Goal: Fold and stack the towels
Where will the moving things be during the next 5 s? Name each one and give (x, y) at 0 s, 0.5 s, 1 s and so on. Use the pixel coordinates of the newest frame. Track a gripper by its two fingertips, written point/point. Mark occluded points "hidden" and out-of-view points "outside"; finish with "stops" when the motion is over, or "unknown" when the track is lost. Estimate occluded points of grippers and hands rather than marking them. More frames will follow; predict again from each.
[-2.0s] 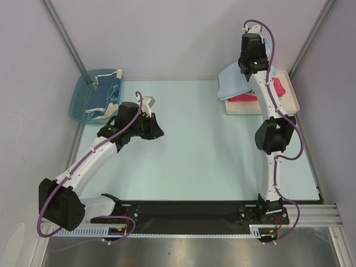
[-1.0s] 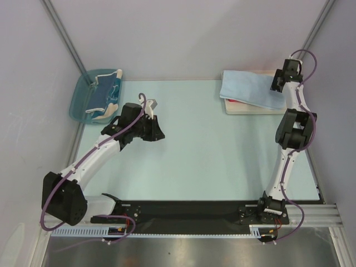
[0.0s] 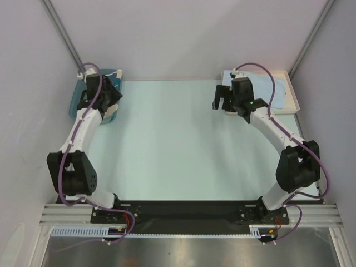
dark blue HELLO tiger towel: (102, 93) (102, 93) (102, 93) (102, 93) (100, 88) (111, 70) (153, 71) (184, 128) (179, 142) stops
robot's left gripper: (114, 99)/(120, 94) (98, 101)/(103, 94) (98, 106)/(102, 99) (101, 105)/(101, 105) (94, 83)/(94, 83) (103, 40)/(103, 40) (149, 44)/(149, 44) (174, 106)/(174, 106) (157, 142)/(166, 140) (149, 143)/(156, 141) (153, 163)/(160, 162)
robot's right gripper: (214, 104)/(232, 106) (205, 120)/(222, 120) (203, 119)/(219, 120) (203, 119)/(219, 120) (202, 119)/(218, 119) (200, 118)/(216, 118) (203, 119)/(220, 119) (210, 116)/(228, 117) (206, 146)/(221, 146) (201, 149)/(211, 149) (203, 149)/(203, 149)

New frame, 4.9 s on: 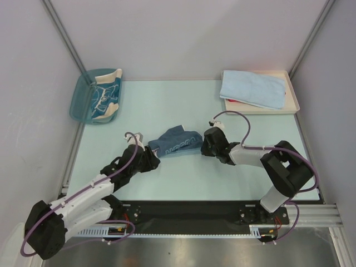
dark blue HELLO tiger towel: (177, 142) (179, 142) (182, 141) (185, 141) (187, 141) (188, 142) (189, 142) (189, 142) (189, 142) (189, 140) (190, 138)
robot's left gripper: (152, 162)/(159, 160) (155, 165)/(162, 163) (158, 160)/(164, 158) (161, 157)/(168, 156) (160, 142)/(168, 140) (157, 142)/(166, 140) (165, 160)/(173, 159) (170, 158)/(175, 157) (172, 158)/(172, 158) (168, 139)/(168, 139) (163, 125)/(163, 125)
robot's right gripper: (202, 149)/(204, 149) (205, 145)/(205, 145) (208, 144)/(208, 144) (210, 142)/(210, 142) (212, 141)/(212, 141) (213, 142)/(213, 142) (213, 142)/(213, 142) (213, 143)/(213, 143) (213, 143)/(213, 143) (215, 137)/(215, 137) (216, 115)/(216, 115)

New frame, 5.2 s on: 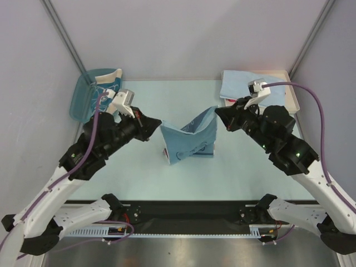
dark blue HELLO tiger towel: (190, 137) (188, 135) (190, 139) (183, 139) (180, 130) (180, 139) (180, 142) (180, 144) stops
robot's left gripper: (161, 120)/(161, 120) (148, 107)/(148, 107) (159, 94)/(159, 94) (161, 86)/(161, 86) (160, 88)/(160, 88) (158, 115)/(158, 115) (159, 134)/(159, 134) (157, 138)/(157, 138) (155, 144)/(155, 144) (155, 146)/(155, 146) (153, 149)/(153, 149)
robot's right gripper: (217, 108)/(217, 108) (230, 89)/(230, 89) (214, 80)/(214, 80) (198, 88)/(198, 88) (198, 86)/(198, 86) (204, 114)/(204, 114) (204, 138)/(204, 138) (206, 140)/(206, 140) (206, 146)/(206, 146) (205, 150)/(205, 150) (205, 152)/(205, 152)

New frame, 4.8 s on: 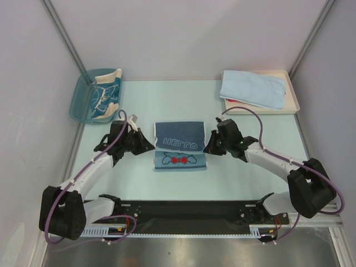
robot's left gripper: (154, 147)/(154, 147) (153, 153)/(153, 153) (153, 157)/(153, 157) (153, 164)/(153, 164) (153, 166)/(154, 165) (149, 139)/(155, 136) (151, 130)/(157, 127) (152, 129)/(157, 127) (155, 126)/(157, 125) (157, 125)/(157, 125) (158, 111)/(158, 111)
robot's right gripper: (205, 151)/(205, 151) (204, 154)/(204, 154) (204, 158)/(204, 158) (204, 164)/(204, 164) (202, 167)/(207, 167) (207, 140)/(211, 141) (201, 131)/(205, 132) (202, 127)/(206, 128) (202, 123)/(206, 124) (204, 123)/(204, 123) (208, 115)/(208, 115)

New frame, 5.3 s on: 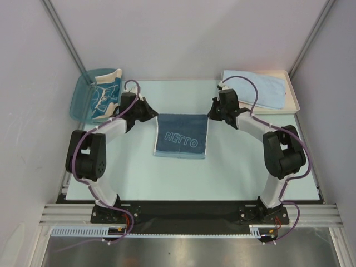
dark blue HELLO tiger towel: (181, 136) (181, 141) (181, 144) (180, 145) (180, 146) (180, 146) (180, 146) (179, 146) (177, 145) (180, 139) (192, 121)
robot's left gripper: (157, 114)/(157, 114) (155, 131)/(155, 131) (155, 137)/(155, 137) (154, 139)/(154, 139) (154, 146)/(154, 146) (152, 150)/(154, 149) (154, 140)/(157, 139) (159, 144)/(161, 143) (159, 150)/(161, 149) (155, 131)/(158, 131) (150, 138)/(153, 138)
robot's right gripper: (209, 115)/(209, 115) (208, 131)/(208, 131) (208, 138)/(208, 138) (208, 143)/(208, 143) (207, 148)/(207, 148) (205, 149)/(211, 150) (204, 142)/(213, 143) (197, 147)/(206, 148) (198, 146)/(200, 146) (203, 140)/(203, 140) (211, 107)/(211, 107)

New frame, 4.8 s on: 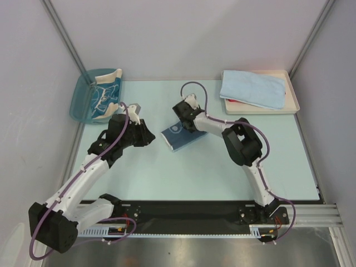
dark blue HELLO tiger towel: (185, 133) (199, 109) (211, 94) (226, 80) (233, 74) (234, 70) (236, 64) (243, 68) (253, 81) stops
robot's left gripper: (152, 137)/(154, 136) (150, 139)/(153, 139) (152, 140)/(154, 140) (153, 141)/(155, 141) (153, 141)/(155, 141) (154, 141)/(156, 141) (154, 142)/(156, 142) (154, 142)/(156, 143) (155, 144)/(157, 144) (154, 139)/(157, 139) (124, 107)/(129, 104)
robot's right gripper: (206, 120)/(206, 120) (218, 94)/(218, 94) (223, 81)/(223, 81) (241, 63)/(241, 63) (243, 59)/(243, 59) (245, 55)/(245, 55) (247, 51)/(247, 51) (254, 55)/(254, 55) (271, 82)/(285, 86) (256, 78)/(273, 86) (211, 118)/(227, 120)

